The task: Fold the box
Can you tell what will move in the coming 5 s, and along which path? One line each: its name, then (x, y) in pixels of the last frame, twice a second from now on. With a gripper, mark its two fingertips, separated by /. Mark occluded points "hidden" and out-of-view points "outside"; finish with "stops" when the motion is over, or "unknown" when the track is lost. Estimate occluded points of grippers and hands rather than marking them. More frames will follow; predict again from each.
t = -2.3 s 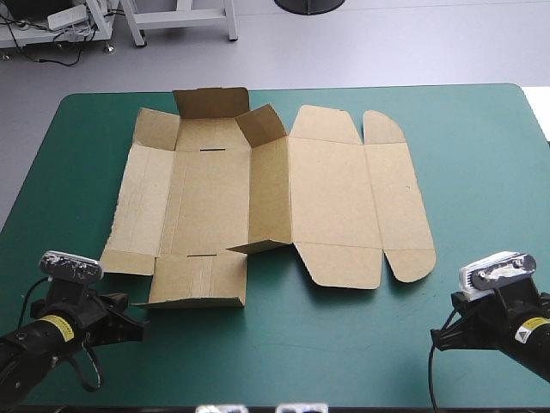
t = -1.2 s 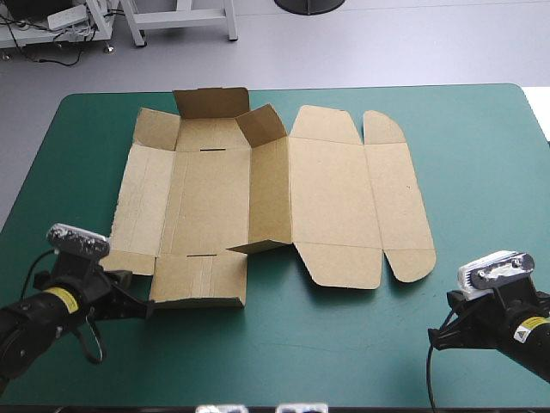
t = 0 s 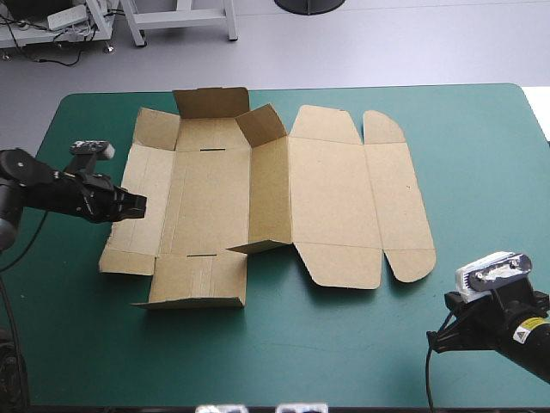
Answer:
brown cardboard box: (264, 200) (264, 200) (264, 200) (264, 200) (265, 199) (266, 210) (267, 231) (269, 252) (271, 267) (275, 280) (275, 289)
left gripper: (136, 202)/(137, 207) (118, 205)/(109, 215) (108, 207)/(90, 221) (132, 210)/(116, 222) (150, 212)/(136, 221) (163, 201)/(153, 208) (178, 181)/(171, 186) (193, 161)/(189, 165) (209, 164)/(206, 168) (226, 184)/(224, 189) (238, 198)/(237, 204)
right gripper: (448, 300)/(452, 294) (447, 300)/(452, 294) (447, 299)/(451, 293) (445, 299)/(449, 293) (444, 299)/(448, 293) (444, 293)/(448, 287) (444, 283)/(448, 277) (444, 273)/(448, 267) (446, 250)/(451, 244) (450, 218)/(455, 212) (450, 187)/(455, 181)

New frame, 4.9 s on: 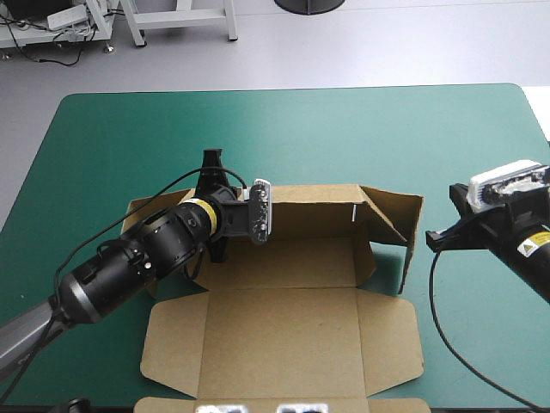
brown cardboard box: (278, 290) (273, 287) (283, 284) (279, 282) (275, 282) (273, 283) (272, 283) (273, 283) (276, 284) (283, 283) (291, 282)
left gripper: (240, 200)/(238, 206) (240, 190)/(238, 196) (250, 178)/(248, 185) (244, 176)/(243, 183) (241, 175)/(240, 182) (241, 176)/(240, 182) (241, 176)/(240, 182) (241, 176)/(240, 182) (244, 175)/(243, 182) stops
right gripper: (453, 193)/(458, 187) (441, 172)/(446, 166) (435, 160)/(440, 154) (414, 161)/(418, 155) (395, 180)/(398, 174) (379, 214)/(382, 208) (366, 228)/(372, 221) (364, 242)/(380, 224) (349, 243)/(376, 214) (348, 232)/(376, 205) (347, 221)/(376, 196)

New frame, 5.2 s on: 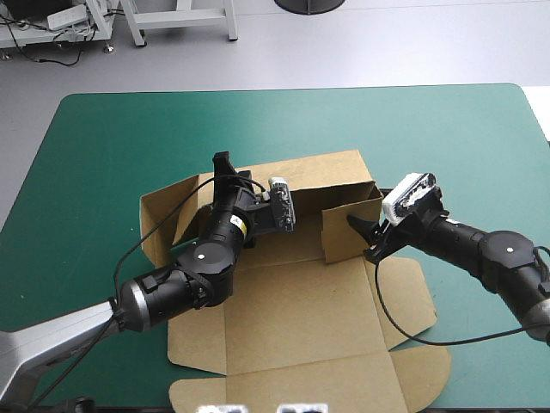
brown cardboard box: (293, 281) (298, 283) (295, 288) (290, 292) (286, 294) (287, 294) (306, 285) (320, 281) (322, 281) (327, 281) (332, 280)
left gripper: (247, 173)/(247, 180) (250, 175)/(250, 182) (252, 179)/(252, 186) (249, 179)/(249, 186) (271, 184)/(271, 202) (287, 193)/(287, 217) (275, 187)/(277, 214) (212, 172)/(214, 197) (125, 159)/(127, 177) (112, 173)/(114, 187) (105, 182)/(107, 193)
right gripper: (347, 218)/(376, 193) (346, 214)/(375, 190) (358, 206)/(375, 194) (358, 208)/(373, 201) (355, 209)/(371, 203) (356, 208)/(370, 203) (372, 195)/(384, 190) (385, 189)/(395, 184) (390, 190)/(400, 186) (403, 189)/(411, 185) (407, 186)/(414, 183)

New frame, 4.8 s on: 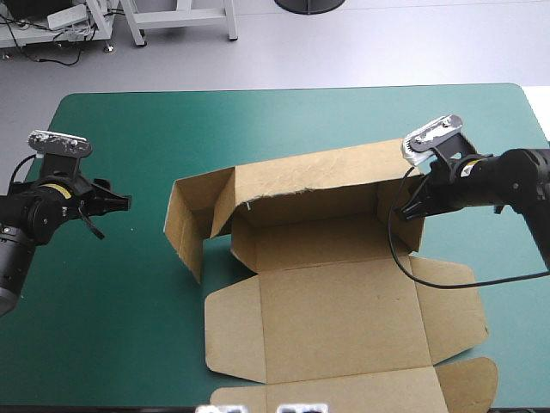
brown cardboard box: (330, 281) (336, 279) (333, 264) (329, 249) (328, 245) (327, 244) (327, 244) (337, 225) (354, 193) (358, 199) (358, 210)
left gripper: (105, 182)/(107, 193) (106, 182)/(107, 193) (109, 181)/(111, 190) (113, 180)/(115, 188) (113, 180)/(116, 188) (115, 180)/(118, 188) (117, 180)/(120, 188) (113, 178)/(116, 186) (106, 176)/(109, 184) (127, 186)/(132, 197) (185, 197)/(191, 210)
right gripper: (410, 188)/(418, 185) (402, 183)/(410, 179) (388, 161)/(396, 158) (374, 140)/(382, 138) (368, 140)/(385, 143) (365, 156)/(386, 155) (368, 170)/(381, 167) (391, 144)/(399, 141) (425, 98)/(434, 95) (447, 101)/(462, 96) (431, 121)/(446, 117)

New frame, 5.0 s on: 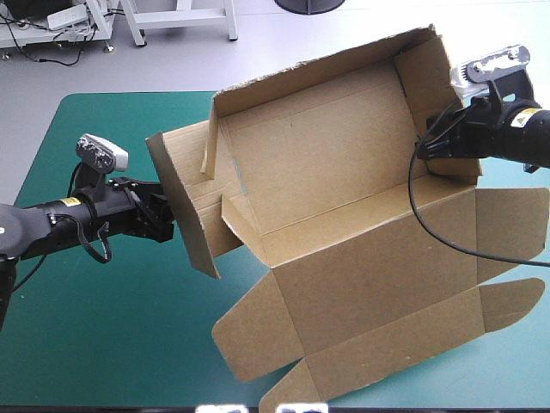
brown cardboard box: (358, 211) (361, 211) (362, 208) (343, 208) (328, 203) (314, 202) (307, 203) (304, 200) (294, 199) (292, 216) (288, 232)
left gripper: (191, 198)/(197, 211) (196, 189)/(207, 206) (207, 188)/(219, 206) (213, 182)/(222, 201) (200, 162)/(211, 177) (190, 150)/(205, 161) (195, 150)/(213, 159) (206, 140)/(225, 146) (206, 123)/(223, 125) (199, 140)/(213, 142) (191, 155)/(203, 156)
right gripper: (429, 123)/(443, 119) (426, 120)/(441, 116) (422, 118)/(437, 114) (398, 120)/(411, 116) (386, 118)/(398, 114) (374, 117)/(385, 114) (367, 115)/(377, 113) (367, 116)/(377, 114) (365, 121)/(375, 120) (357, 131)/(367, 129) (348, 140)/(358, 137)

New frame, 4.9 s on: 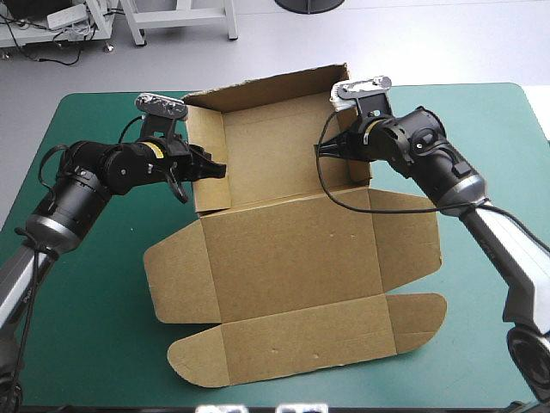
brown cardboard box: (290, 229) (284, 243) (287, 256) (295, 274) (297, 289) stops
left gripper: (192, 153)/(205, 155) (190, 161)/(199, 162) (199, 172)/(205, 173) (211, 187)/(218, 189) (216, 203)/(223, 205) (219, 207)/(226, 209) (216, 206)/(231, 210) (207, 206)/(239, 215) (197, 185)/(238, 201) (167, 151)/(202, 162) (143, 141)/(169, 148)
right gripper: (351, 139)/(361, 136) (343, 148)/(352, 145) (348, 164)/(357, 163) (359, 187)/(367, 185) (359, 211)/(368, 209) (357, 218)/(367, 215) (350, 220)/(371, 213) (336, 228)/(380, 213) (336, 210)/(391, 188) (348, 185)/(400, 166) (356, 181)/(400, 163)

